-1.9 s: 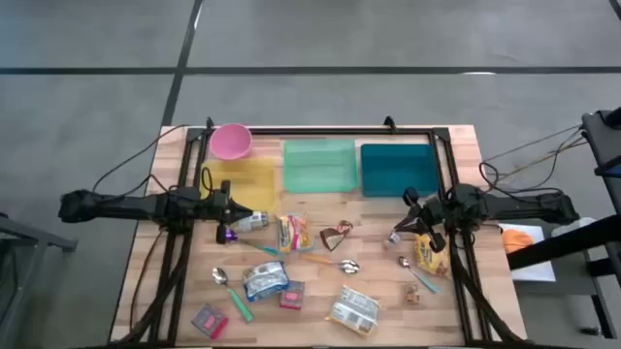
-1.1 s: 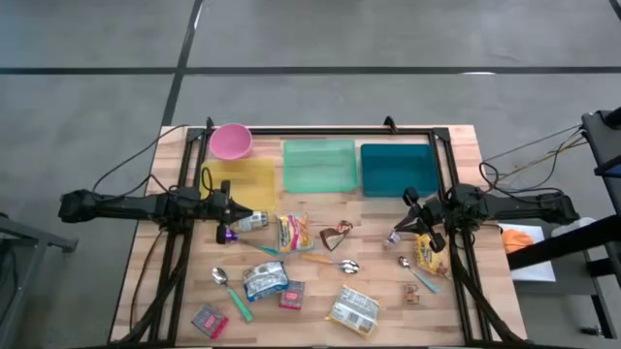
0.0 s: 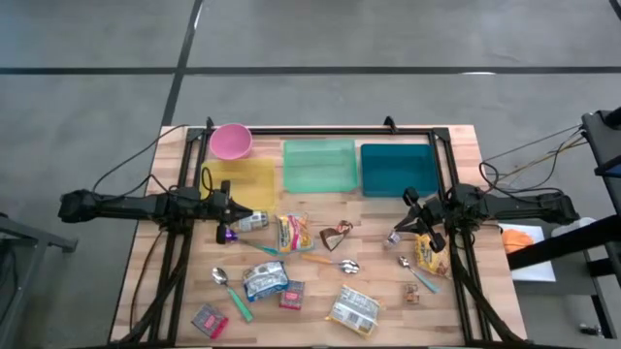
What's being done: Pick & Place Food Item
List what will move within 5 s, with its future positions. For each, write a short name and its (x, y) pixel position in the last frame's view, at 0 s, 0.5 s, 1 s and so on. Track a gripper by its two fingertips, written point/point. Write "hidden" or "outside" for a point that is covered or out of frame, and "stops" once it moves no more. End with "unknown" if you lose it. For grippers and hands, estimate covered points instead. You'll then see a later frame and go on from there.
robot's left gripper: (253, 213)/(253, 215) (253, 213)/(253, 215) (253, 213)/(253, 215) (253, 213)/(253, 215) (254, 210)/(254, 213) (250, 199)/(250, 202) (249, 197)/(249, 200) (247, 186)/(247, 189) (252, 182)/(252, 185) stops
robot's right gripper: (394, 231)/(394, 230) (394, 231)/(394, 230) (394, 231)/(394, 230) (394, 231)/(394, 230) (394, 231)/(394, 230) (394, 231)/(394, 230) (404, 223)/(404, 222) (405, 208)/(404, 207) (400, 205)/(399, 203) (380, 198)/(380, 196) (373, 206)/(374, 204)

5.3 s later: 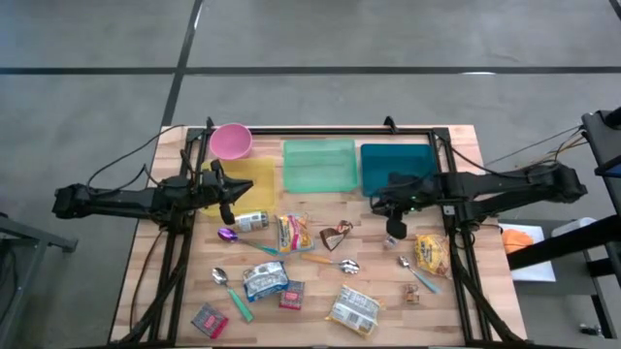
robot's left gripper: (253, 182)/(254, 185) (253, 182)/(254, 185) (253, 182)/(254, 184) (253, 182)/(254, 184) (253, 182)/(254, 184) (253, 181)/(253, 183) (253, 181)/(253, 183) (252, 181)/(253, 183) (252, 180)/(253, 183) (255, 182)/(256, 184) (275, 185)/(276, 187)
robot's right gripper: (372, 214)/(372, 210) (378, 230)/(374, 214) (398, 244)/(389, 229) (399, 244)/(390, 230) (398, 243)/(390, 229) (390, 244)/(382, 230) (387, 242)/(382, 233) (386, 243)/(382, 233) (384, 245)/(383, 235) (372, 240)/(372, 229) (355, 230)/(357, 219)

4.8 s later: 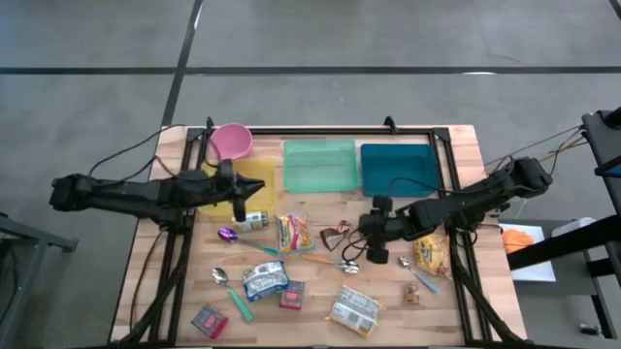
small clear jar: hidden (347, 221) (340, 219) (336, 210) (329, 211) (327, 213) (325, 215) (325, 216) (325, 215) (317, 194) hidden
robot's left gripper: (266, 183)/(267, 185) (288, 187)/(289, 189) (298, 194)/(300, 202) (312, 190)/(317, 209) (321, 197)/(325, 218) (324, 201)/(325, 222) (324, 206)/(324, 226) (323, 212)/(322, 223) (323, 212)/(323, 223) (314, 188)/(317, 199) (297, 163)/(302, 171)
robot's right gripper: (360, 235)/(362, 225) (348, 227)/(351, 217) (339, 226)/(341, 215) (333, 217)/(337, 207) (327, 219)/(330, 208) (324, 220)/(326, 209) (322, 221)/(324, 210) (322, 224)/(324, 213) (322, 228)/(325, 208) (330, 225)/(337, 206) (331, 225)/(339, 206)

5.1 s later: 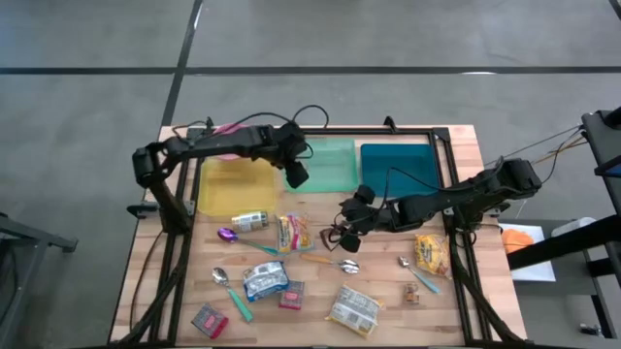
robot's left gripper: (295, 163)/(301, 171) (292, 169)/(298, 177) (291, 175)/(296, 183) (290, 178)/(294, 186) (289, 176)/(296, 188) (288, 170)/(298, 188) (291, 159)/(303, 177) (280, 165)/(290, 183) stops
robot's right gripper: (332, 225)/(339, 206) (333, 226)/(340, 206) (333, 226)/(340, 206) (333, 226)/(340, 206) (333, 226)/(340, 206) (335, 226)/(342, 207) (353, 229)/(363, 213) (385, 236)/(401, 224) (409, 262)/(424, 247) (413, 271)/(426, 256) (413, 272)/(429, 259)

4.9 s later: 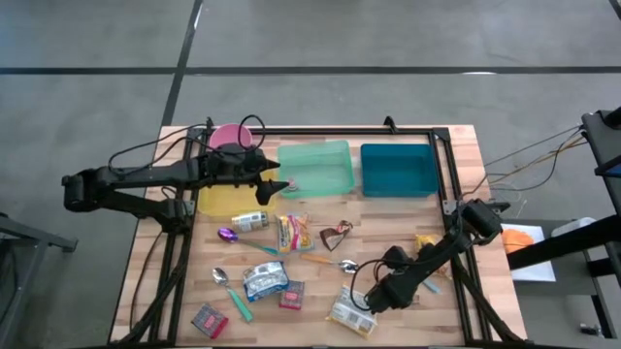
yellow snack bag: (433, 255) (433, 255) (431, 256) (428, 257) (418, 253) (404, 234) (394, 209) (394, 181) (400, 166) (396, 160) (388, 163)
robot's left gripper: (280, 166)/(289, 184) (280, 166)/(289, 184) (280, 166)/(289, 184) (280, 167)/(289, 185) (280, 167)/(289, 185) (278, 168)/(287, 186) (276, 170)/(286, 188) (276, 170)/(285, 189) (276, 163)/(286, 181) (275, 154)/(286, 173) (275, 153)/(285, 172)
robot's right gripper: (413, 272)/(429, 259) (412, 269)/(428, 257) (416, 267)/(422, 262) (419, 265)/(420, 265) (415, 257)/(415, 257) (404, 237)/(404, 237) (398, 211)/(398, 211) (401, 183)/(402, 183) (409, 167)/(409, 167) (403, 158)/(403, 158) (388, 157)/(388, 157)

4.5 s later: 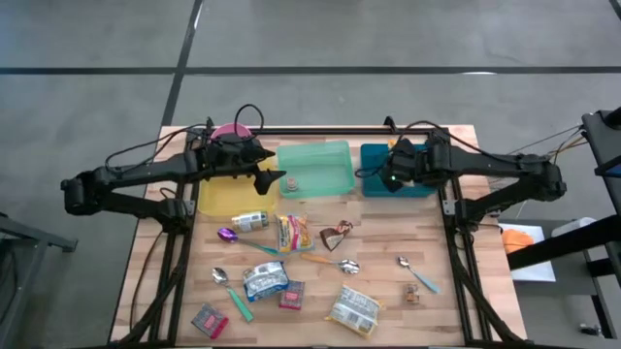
yellow snack bag: (396, 160) (388, 163) (381, 166) (374, 168) stops
robot's left gripper: (275, 154)/(286, 173) (275, 153)/(285, 172) (275, 153)/(285, 172) (274, 153)/(285, 172) (274, 153)/(285, 171) (274, 153)/(285, 171) (274, 153)/(285, 171) (275, 151)/(285, 170) (275, 150)/(286, 169) (278, 156)/(286, 176) (287, 178)/(284, 200)
robot's right gripper: (403, 158)/(403, 158) (388, 157)/(388, 157) (381, 164)/(381, 164) (377, 174)/(377, 174) (373, 177)/(379, 173) (371, 175)/(380, 168) (378, 196)/(386, 188) (392, 235)/(399, 226) (411, 264)/(419, 255) (424, 277)/(432, 268) (425, 290)/(433, 280)

